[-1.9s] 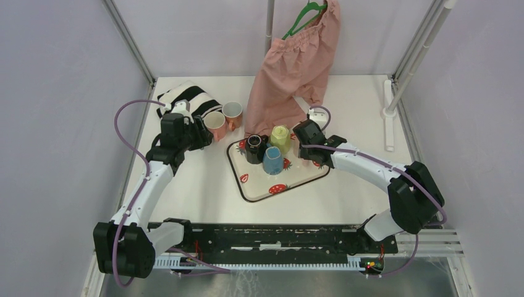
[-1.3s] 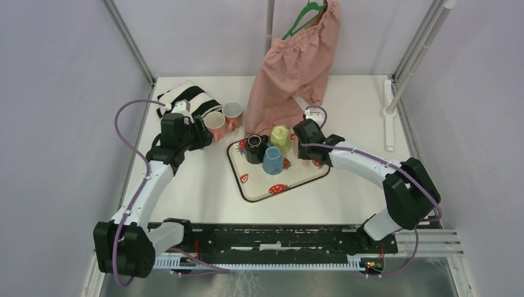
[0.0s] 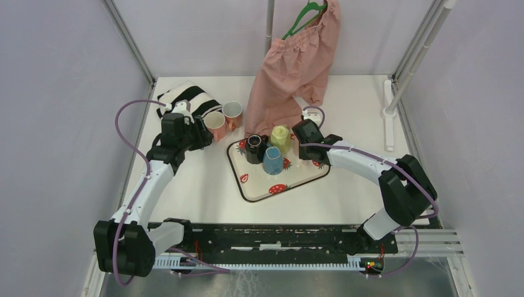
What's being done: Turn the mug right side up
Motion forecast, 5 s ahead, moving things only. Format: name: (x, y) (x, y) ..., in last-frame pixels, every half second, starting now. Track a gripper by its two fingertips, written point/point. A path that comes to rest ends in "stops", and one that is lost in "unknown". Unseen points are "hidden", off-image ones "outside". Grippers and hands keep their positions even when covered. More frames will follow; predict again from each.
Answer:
pink faceted mug: (303, 148) (305, 146) (307, 144) (307, 138) (301, 128) (300, 119) (300, 119) stops
robot's left gripper: (200, 138)/(212, 135) (200, 138)/(212, 135) (201, 138)/(212, 135) (204, 137)/(217, 134) (223, 132)/(235, 133) (261, 132)/(270, 140) (278, 133)/(283, 144) (292, 137)/(295, 148) (298, 140)/(300, 147) stops
robot's right gripper: (305, 152)/(308, 152) (309, 154)/(312, 153) (313, 153)/(316, 152) (311, 149)/(314, 148) (303, 140)/(305, 139) (300, 133)/(301, 132) (299, 133)/(300, 131) (299, 137)/(298, 135) stops

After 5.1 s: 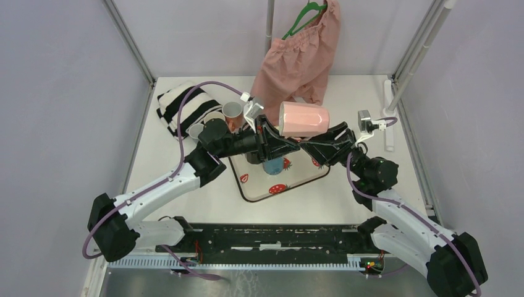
pink faceted mug: (304, 121) (284, 118) (260, 118) (236, 128) (227, 129) (204, 124) (186, 125) (174, 130) (176, 135) stops
robot's left gripper: (299, 142)/(300, 145) (286, 139)/(288, 141) (259, 136)/(262, 138) (232, 150)/(235, 151) (224, 152)/(228, 153) (201, 144)/(204, 144) (187, 144)/(190, 143) (175, 146)/(178, 144) (177, 153)/(180, 151) stops
robot's right gripper: (299, 141)/(299, 133) (299, 144)/(304, 133) (298, 146)/(305, 136) (296, 147)/(304, 137) (296, 148)/(304, 138) (294, 150)/(303, 141) (294, 151)/(303, 142) (293, 154)/(301, 144) (293, 156)/(301, 146) stops

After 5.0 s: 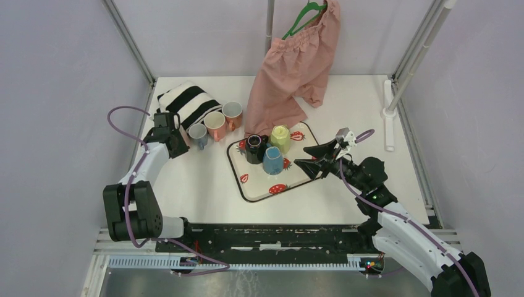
black mug: (255, 148) (255, 148) (255, 148) (255, 148) (255, 148) (255, 148) (255, 148) (255, 148) (256, 153) (258, 163) (264, 168)
blue mug: (273, 161) (273, 161) (273, 161) (273, 161) (273, 161) (273, 161) (273, 161) (273, 161) (275, 161) (279, 162) (286, 163)
robot's left gripper: (181, 152)/(184, 151) (180, 153)/(186, 150) (176, 149)/(183, 146) (183, 138)/(191, 135) (204, 142)/(211, 140) stops
robot's right gripper: (295, 160)/(303, 149) (295, 160)/(303, 149) (296, 158)/(306, 149) (297, 147)/(309, 141) (273, 137)/(285, 129) (251, 138)/(261, 130) (243, 132)/(254, 125) (244, 139)/(253, 131) (242, 145)/(251, 137) (245, 159)/(250, 148) (254, 166)/(257, 154)

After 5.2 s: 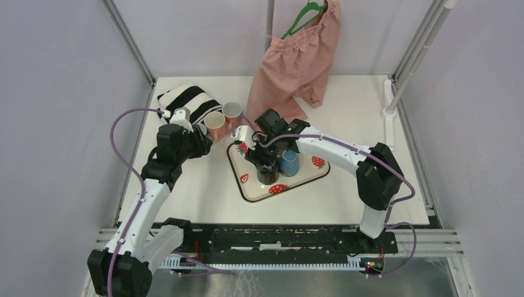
robot's right gripper: (258, 168)/(261, 156) (266, 173)/(267, 159) (262, 161)/(272, 150) (263, 156)/(276, 149) (264, 159)/(277, 152) (261, 163)/(270, 157) (256, 168)/(263, 163) (249, 173)/(254, 168) (250, 166)/(256, 160) (251, 183)/(256, 178) (264, 185)/(269, 180)

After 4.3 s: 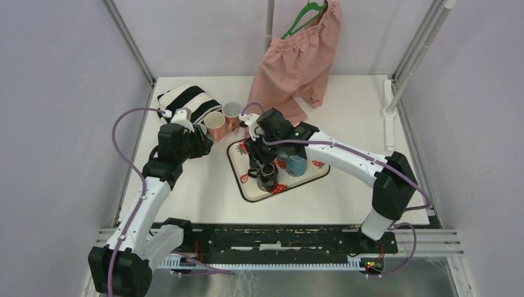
black mug: (266, 177) (267, 173) (268, 169) (269, 163) (269, 160) stops
robot's left gripper: (204, 143)/(212, 142) (204, 144)/(212, 142) (204, 144)/(212, 142) (204, 144)/(213, 142) (222, 149)/(230, 149) (247, 157)/(255, 161) (256, 161)/(263, 166) (254, 160)/(260, 166) (257, 162)/(263, 169) stops
robot's right gripper: (251, 166)/(257, 160) (260, 192)/(265, 186) (267, 177)/(272, 173) (271, 166)/(279, 161) (271, 161)/(281, 157) (284, 155)/(295, 152) (291, 156)/(302, 152) (293, 158)/(305, 154) stops

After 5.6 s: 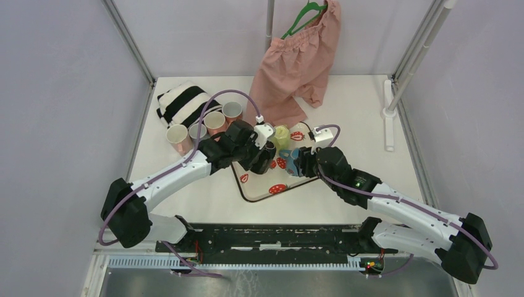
black mug: (263, 158) (262, 161) (263, 161) (266, 162) (266, 163) (268, 163) (268, 163) (268, 163) (268, 163) (276, 165) (279, 169)
robot's left gripper: (255, 157)/(257, 160) (255, 160)/(257, 162) (258, 157)/(261, 159) (262, 157)/(264, 159) (262, 159)/(265, 160) (263, 158)/(266, 160) (263, 158)/(266, 160) (263, 158)/(266, 159) (264, 156)/(266, 158) (260, 147)/(270, 153) (252, 137)/(267, 146)
robot's right gripper: (295, 160)/(307, 157) (295, 162)/(307, 158) (293, 163)/(305, 159) (281, 166)/(290, 162) (268, 184)/(273, 173) (261, 188)/(264, 174) (253, 179)/(257, 167) (251, 173)/(253, 167) (251, 169)/(252, 167) (260, 171)/(261, 169) (266, 178)/(267, 176)

